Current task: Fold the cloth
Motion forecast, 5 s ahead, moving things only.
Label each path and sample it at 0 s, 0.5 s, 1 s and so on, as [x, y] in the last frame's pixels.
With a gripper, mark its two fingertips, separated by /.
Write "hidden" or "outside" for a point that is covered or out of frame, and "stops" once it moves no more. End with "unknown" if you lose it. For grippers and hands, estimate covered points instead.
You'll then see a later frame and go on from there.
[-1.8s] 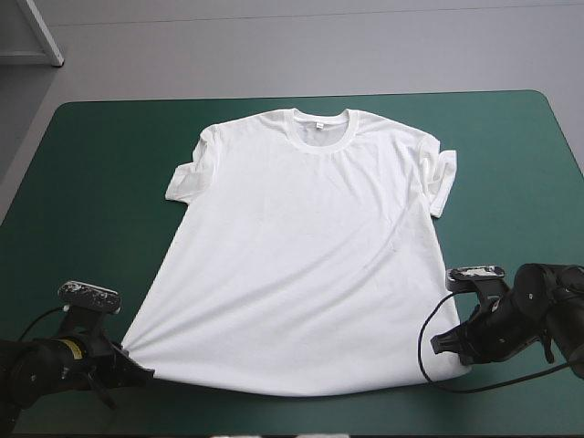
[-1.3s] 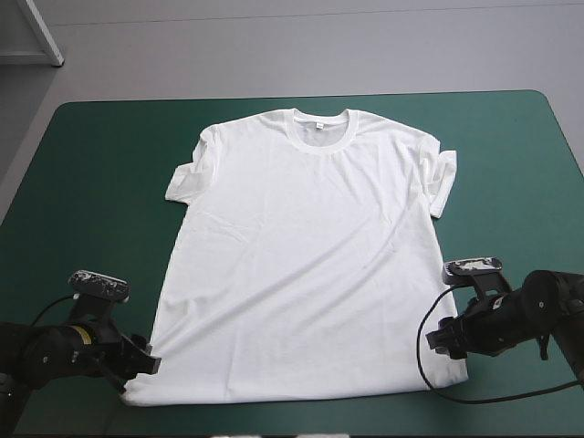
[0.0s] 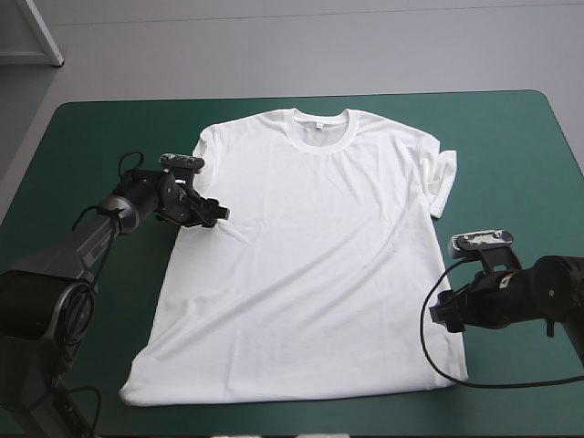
white T-shirt: [308, 262] [308, 262] [308, 262] [308, 262] [305, 253] [310, 185] [316, 106] [319, 69] [314, 154] [317, 198] [310, 257]
left gripper: [193, 208]/[217, 212] [198, 213]/[211, 216] [202, 217]/[205, 219] [202, 217]/[205, 219] [190, 198]/[194, 200] [183, 134]/[187, 136] [178, 63]/[181, 64] [176, 34]/[180, 36] [182, 140]/[186, 142] [170, 222]/[173, 224] [153, 311]/[157, 314]
right gripper: [450, 328]/[445, 297] [431, 276]/[439, 253] [412, 230]/[433, 216] [411, 227]/[418, 224] [415, 196]/[419, 194] outside outside outside [432, 147]/[436, 145] [450, 249]/[453, 247] [452, 316]/[456, 313]

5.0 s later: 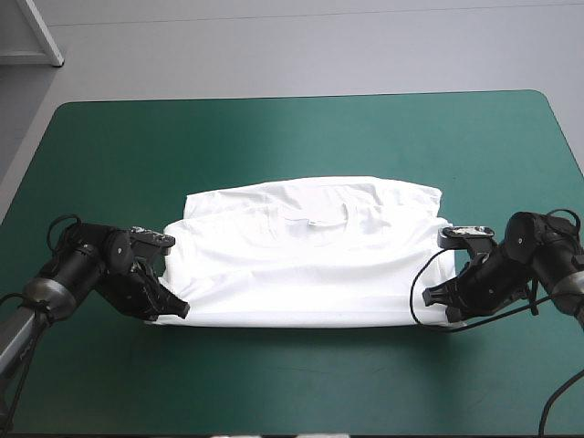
white T-shirt: [310, 256] [310, 260] [310, 263] [309, 266] [309, 266] [309, 266] [309, 266] [309, 265] [309, 263] [316, 231] [317, 217]
left gripper: [153, 315]/[157, 317] [149, 280]/[158, 288] [145, 245]/[159, 260] [144, 230]/[163, 248] [153, 280]/[176, 292] [162, 320]/[181, 325] [166, 325]/[170, 327] [167, 324]/[171, 326] [170, 321]/[174, 322] [177, 243]/[181, 245] [186, 205]/[190, 207]
right gripper: [453, 318]/[456, 317] [451, 295]/[452, 283] [449, 272]/[448, 249] [447, 262]/[444, 230] [444, 296]/[442, 264] [441, 327]/[442, 296] [438, 343]/[446, 319] [435, 342]/[449, 330] [437, 335]/[441, 332] [443, 251]/[447, 249] [436, 210]/[439, 208]

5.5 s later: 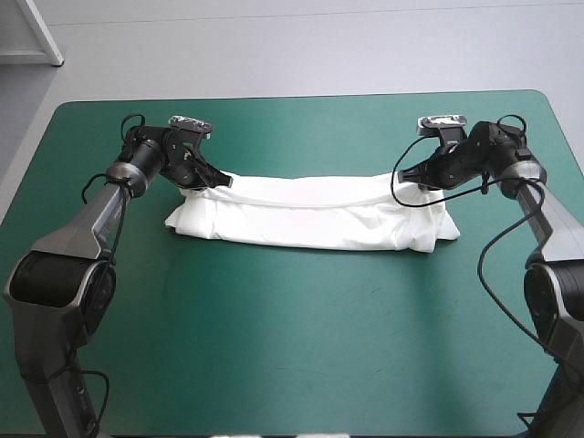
white T-shirt: [316, 212] [316, 211] [316, 211] [316, 211] [316, 211] [312, 211] [306, 211] [300, 199] [282, 197] [263, 198] [251, 199]
left gripper: [197, 185]/[201, 187] [194, 167]/[219, 171] [204, 125]/[224, 128] [270, 171]/[275, 173] [295, 201]/[299, 203] [300, 208]/[304, 210] [301, 208]/[305, 210] [302, 207]/[306, 209] [275, 190]/[278, 192] [209, 172]/[212, 173] [172, 180]/[176, 182]
right gripper: [425, 188]/[429, 186] [415, 173]/[433, 163] [444, 171]/[451, 147] [453, 187]/[459, 163] [447, 192]/[457, 169] [426, 202]/[433, 185] [394, 215]/[397, 208] [389, 170]/[391, 165] [351, 149]/[353, 144] [292, 147]/[294, 143] [259, 151]/[258, 144]

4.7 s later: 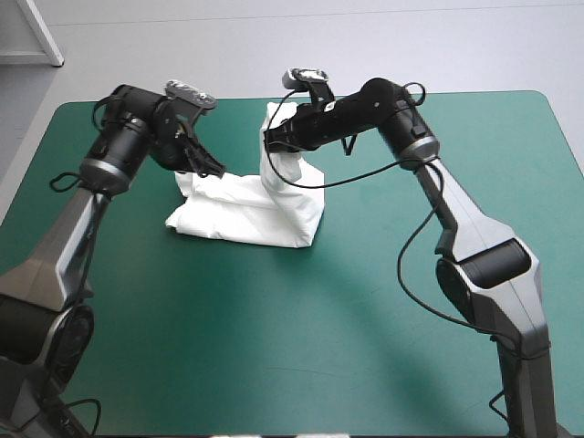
white T-shirt: [256, 198] [249, 200] [241, 201] [238, 202] [238, 203] [238, 203] [238, 202] [264, 191] [370, 160] [466, 143] [470, 145]
left gripper: [184, 167]/[188, 169] [166, 187]/[170, 189] [148, 206]/[152, 208] [147, 210]/[151, 211] [150, 204]/[154, 206] [148, 206]/[151, 208] [147, 209]/[151, 211] [149, 210]/[152, 211] [151, 207]/[154, 209] [154, 194]/[157, 196] [159, 161]/[162, 164]
right gripper: [271, 147]/[273, 142] [253, 153]/[252, 144] [235, 158]/[230, 146] [259, 136]/[255, 119] [295, 156]/[301, 140] [292, 196]/[303, 183] [283, 205]/[291, 197] [306, 190]/[310, 187] [413, 153]/[417, 151] [508, 127]/[517, 123] [502, 99]/[518, 90]

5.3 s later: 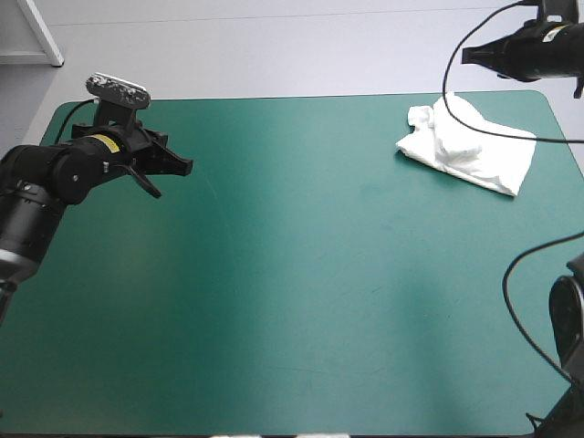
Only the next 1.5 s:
left gripper: [164, 136]/[167, 139] [143, 154]/[146, 157] [152, 248]/[155, 251] [155, 293]/[158, 296]
right gripper: [499, 74]/[506, 63] [422, 130]/[426, 125] [437, 231]/[440, 228] [450, 282]/[453, 279]

